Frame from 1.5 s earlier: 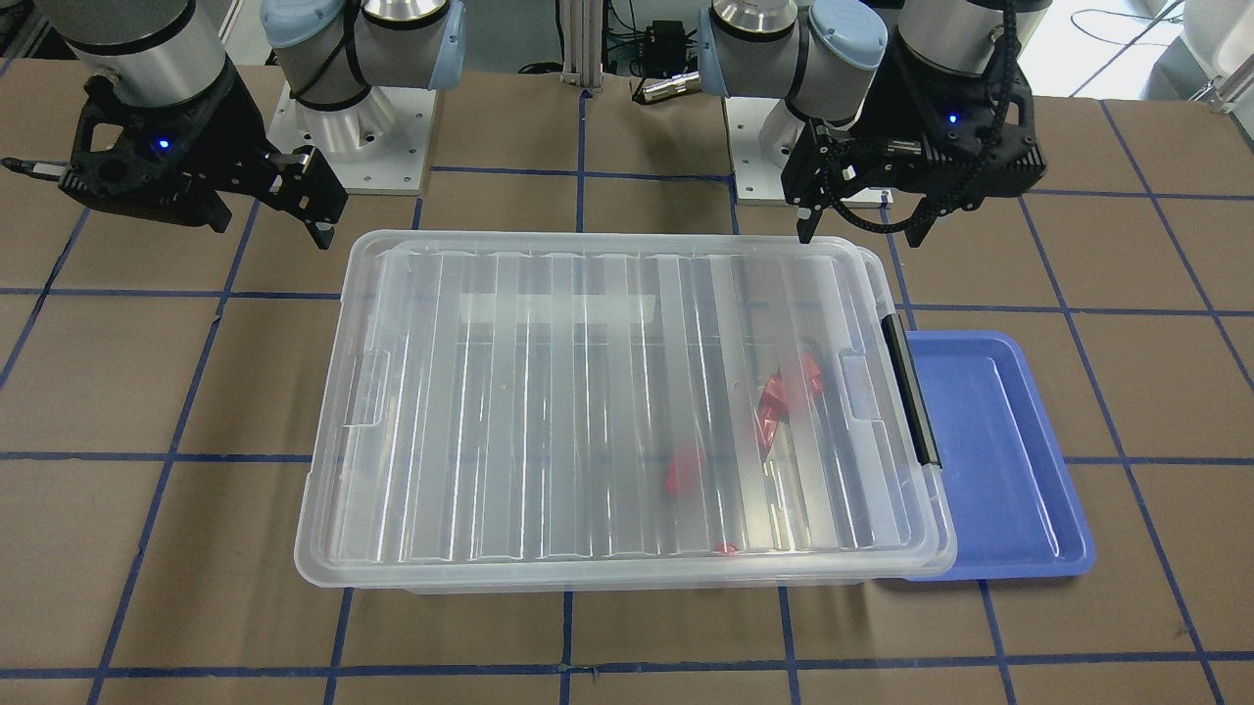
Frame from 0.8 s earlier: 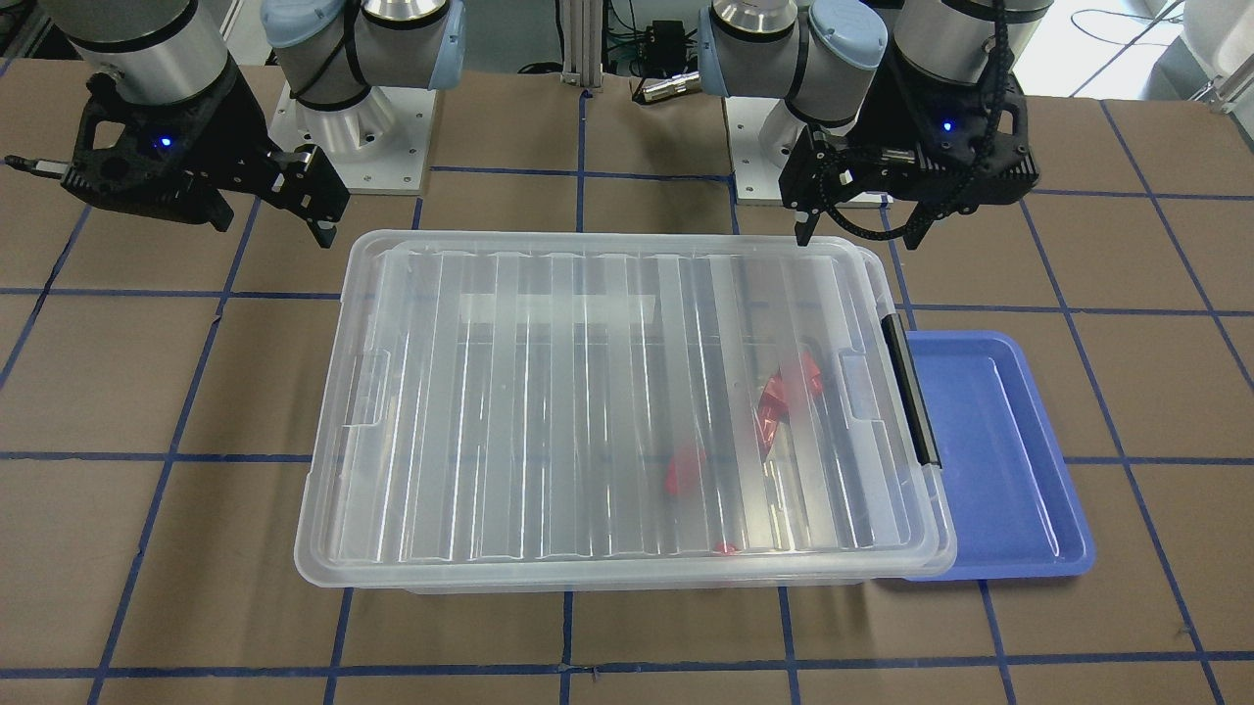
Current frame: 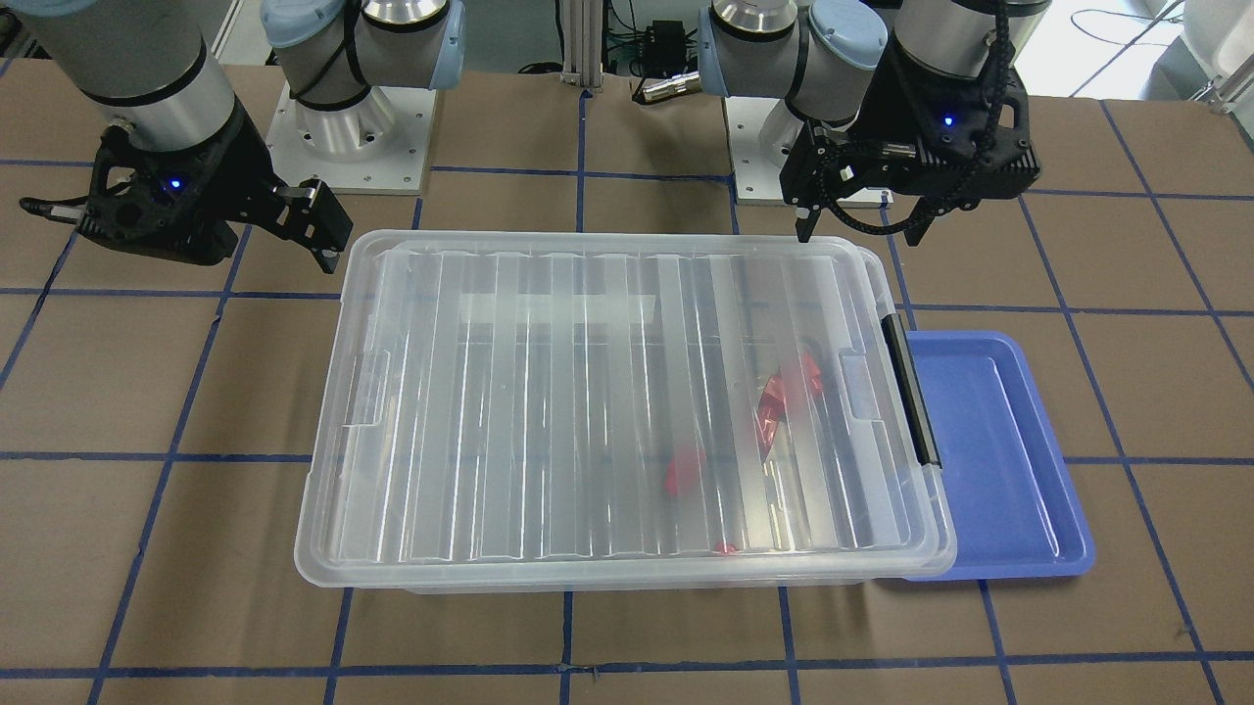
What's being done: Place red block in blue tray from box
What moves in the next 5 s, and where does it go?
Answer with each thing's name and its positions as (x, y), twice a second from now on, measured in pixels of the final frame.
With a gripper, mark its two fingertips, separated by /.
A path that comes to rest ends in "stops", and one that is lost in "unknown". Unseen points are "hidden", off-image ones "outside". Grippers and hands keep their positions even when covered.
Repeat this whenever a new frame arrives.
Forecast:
clear plastic box lid: (623, 407) (623, 407) (623, 407) (623, 407) (623, 407) (609, 407) (593, 407) (565, 407) (518, 407) (479, 406) (439, 406)
robot's right gripper: (329, 266)/(236, 250) (334, 318)/(243, 302) (342, 340)/(254, 324) (351, 357)/(267, 342) (354, 364)/(271, 350) (355, 371)/(272, 356) (343, 376)/(260, 360) (301, 379)/(217, 364) (248, 379)/(161, 368) (208, 380)/(118, 373) (167, 377)/(72, 373)

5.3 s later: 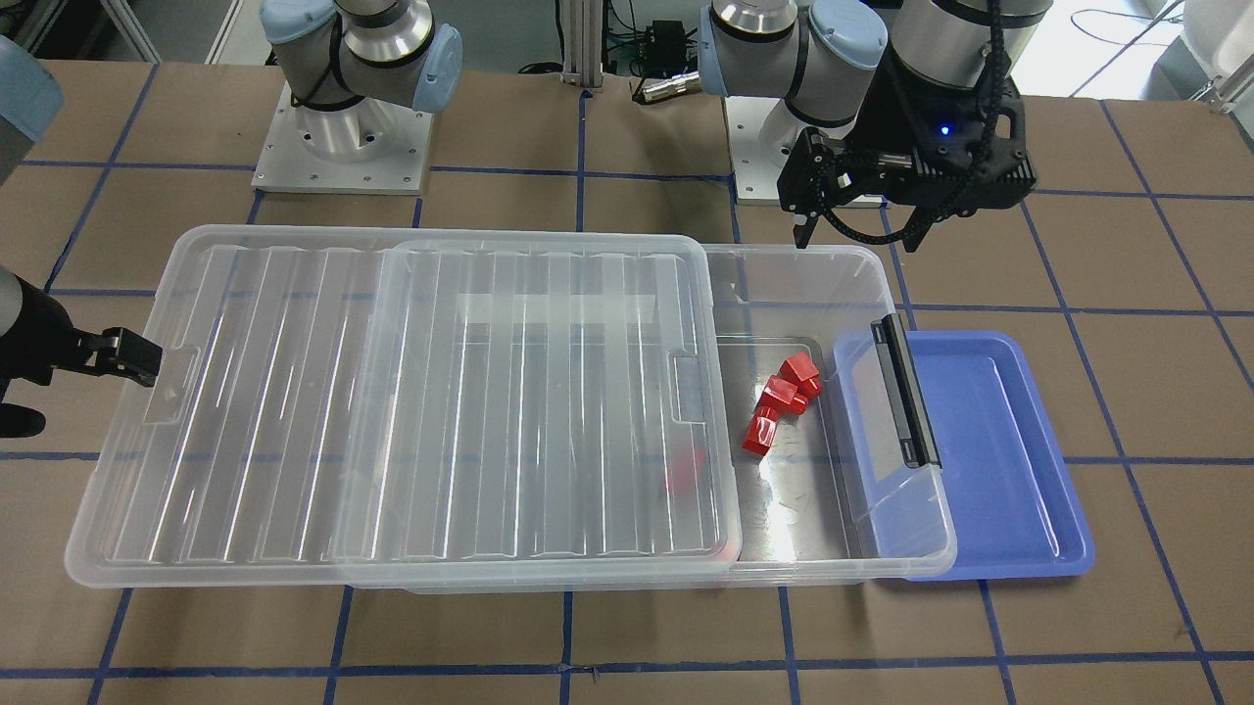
clear plastic box lid: (417, 405) (406, 404) (395, 403) (387, 405) stops
red block: (760, 433) (760, 433) (760, 433) (760, 433) (760, 433) (760, 433) (760, 433) (762, 439) (793, 413) (836, 383) (903, 391)
robot's left gripper: (901, 247)/(802, 244) (891, 266)/(797, 265) (852, 359)/(769, 356) (823, 394)/(747, 388) (807, 413)/(736, 404) (798, 434)/(731, 426) (785, 435)/(735, 428) (774, 436)/(745, 433) (787, 429)/(759, 426) (852, 376)/(819, 375) (986, 368)/(958, 372)
robot's right gripper: (148, 376)/(52, 373) (132, 373)/(36, 373) (118, 372)/(20, 372) (112, 371)/(13, 372) (108, 375)/(9, 374) (102, 372)/(1, 371) (75, 343)/outside (59, 303)/outside (94, 276)/outside (101, 267)/outside (105, 269)/outside

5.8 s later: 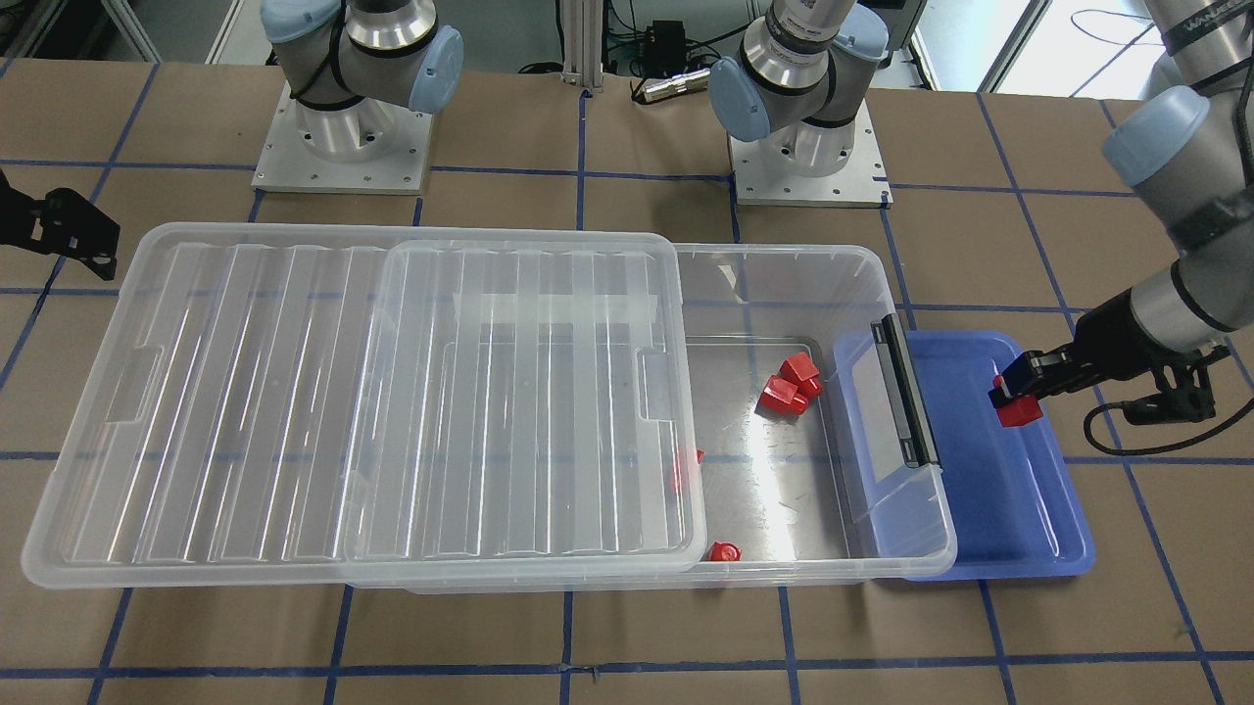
clear plastic box lid: (382, 405) (382, 405) (382, 405) (382, 405) (382, 405) (382, 405) (382, 405) (382, 405) (382, 405) (402, 406) (423, 407)
red block: (1015, 403) (994, 418) (973, 433) (962, 441) stops
robot's left gripper: (998, 420)/(978, 421) (991, 432)/(971, 432) (1005, 418)/(971, 419) (1022, 374)/(952, 376) (994, 331)/(912, 331) (932, 268)/(845, 270) (937, 225)/(843, 226) (923, 216)/(824, 216) (920, 223)/(817, 221) (901, 237)/(803, 234) (901, 258)/(804, 255)
robot's right gripper: (107, 271)/outside (106, 272)/outside (106, 273)/outside (106, 272)/outside (93, 278)/outside (56, 301)/outside (50, 333)/outside (66, 357)/outside (80, 366)/outside (89, 364)/outside (112, 367)/(23, 360)

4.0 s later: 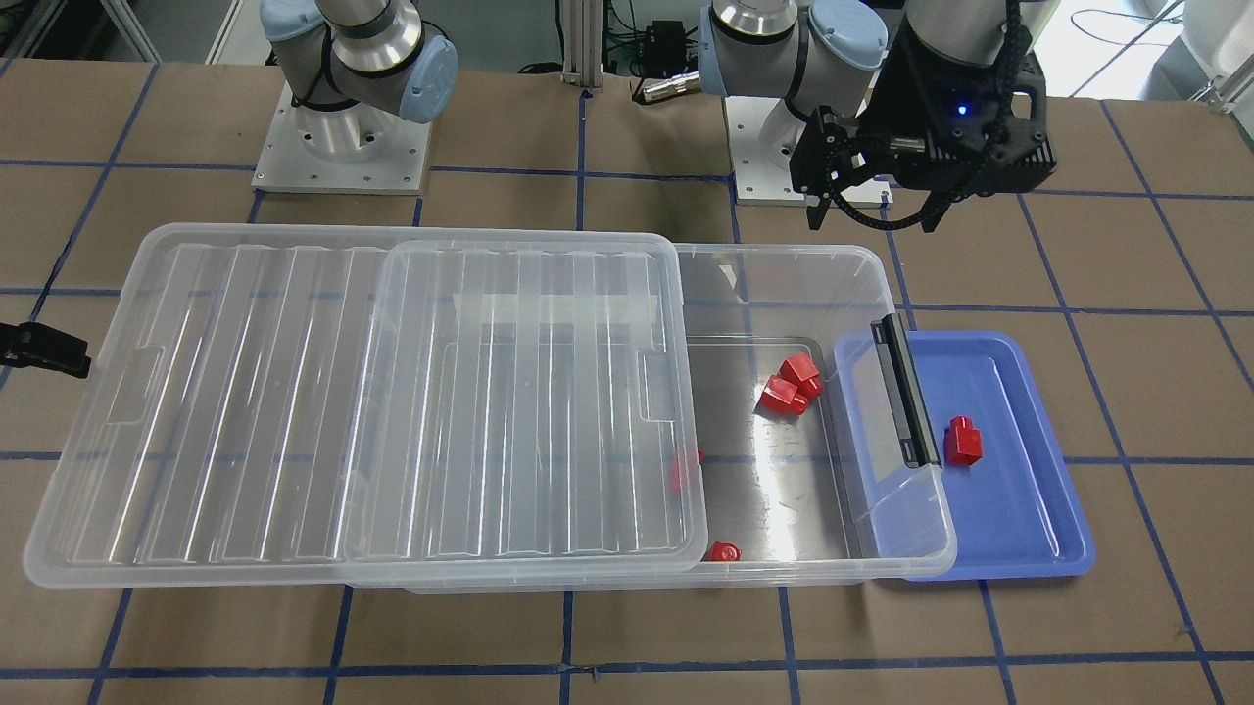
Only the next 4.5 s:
clear plastic box lid: (382, 405) (403, 406) (424, 407) (467, 407) (531, 407) (596, 407) (622, 407) stops
robot's left gripper: (919, 224)/(816, 222) (900, 238)/(803, 235) (901, 259)/(805, 256) (908, 267)/(813, 266) stops
robot's right gripper: (80, 366)/outside (90, 364)/outside (114, 368)/(25, 360) (173, 374)/(86, 362) (240, 383)/(156, 365) (299, 384)/(216, 365) (320, 382)/(237, 364) (312, 367)/(225, 349) (290, 302)/(197, 280) (330, 240)/(238, 223)

